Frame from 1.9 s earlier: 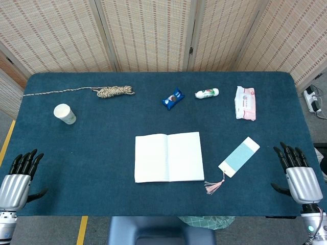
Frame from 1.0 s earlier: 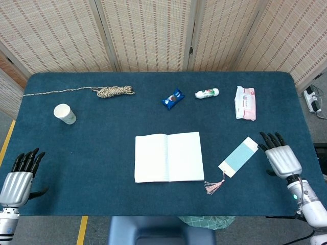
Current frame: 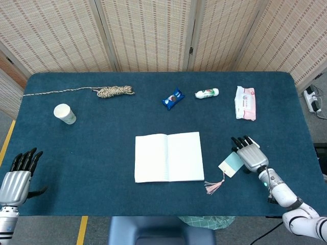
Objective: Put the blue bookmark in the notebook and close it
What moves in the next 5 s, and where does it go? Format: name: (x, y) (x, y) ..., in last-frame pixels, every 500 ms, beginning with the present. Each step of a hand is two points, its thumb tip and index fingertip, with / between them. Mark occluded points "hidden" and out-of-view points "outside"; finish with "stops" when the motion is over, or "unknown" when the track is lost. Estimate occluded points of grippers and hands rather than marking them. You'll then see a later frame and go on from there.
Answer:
blue bookmark with pink tassel: (238, 159) (238, 159) (238, 159) (237, 159) (216, 148) (189, 160) (188, 161) (185, 160) (181, 158) stops
left robot hand: (48, 187)/(42, 152) (46, 186)/(42, 151) (46, 186)/(41, 151) (46, 186)/(41, 151) (47, 186)/(42, 151) (45, 185)/(39, 150) (44, 184)/(37, 149) stops
right robot hand: (242, 169)/(232, 149) (240, 170)/(229, 149) (240, 169)/(229, 150) (239, 168)/(229, 148) (217, 160)/(205, 144) (190, 170)/(177, 163) (188, 171)/(175, 165) (185, 168)/(173, 162) (182, 166)/(170, 160) (184, 167)/(170, 159) (191, 166)/(171, 151)

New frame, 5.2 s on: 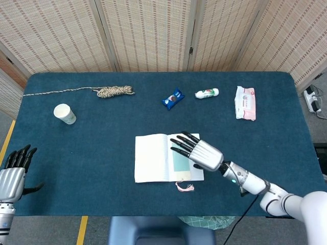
notebook with yellow and cream cover: (169, 157) (169, 157) (169, 157) (169, 157) (169, 157) (169, 157) (169, 157) (168, 156) (168, 154) (170, 153) (175, 153)
left robot hand: (43, 184)/(37, 148) (67, 193)/(71, 161) (108, 201)/(116, 183) (127, 194)/(135, 181) (139, 189)/(146, 177) (145, 185)/(151, 174) (145, 183)/(151, 170) (142, 179)/(148, 164) (142, 174)/(149, 158) (147, 168)/(153, 151) (152, 166)/(159, 149)
right robot hand: (194, 165)/(171, 148) (255, 170)/(260, 133) (264, 173)/(272, 136) (265, 171)/(274, 134) (268, 169)/(278, 132) (270, 169)/(281, 132) (271, 169)/(282, 132) (271, 170)/(282, 132) (270, 170)/(280, 133) stops

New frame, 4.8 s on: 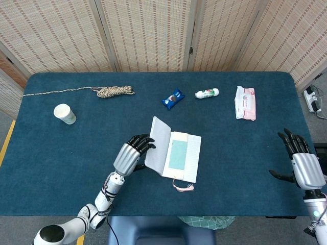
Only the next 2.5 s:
notebook with yellow and cream cover: (173, 153) (178, 154) (182, 157) stops
left robot hand: (149, 165)/(155, 148) (158, 168)/(165, 152) (171, 173)/(178, 159) (161, 172)/(169, 156) (103, 163)/(108, 138) (48, 182)/(44, 153)
right robot hand: (269, 170)/(278, 133) (269, 171)/(278, 134) (270, 172)/(280, 134) (272, 173)/(281, 135) (271, 177)/(278, 139) (270, 181)/(276, 142)

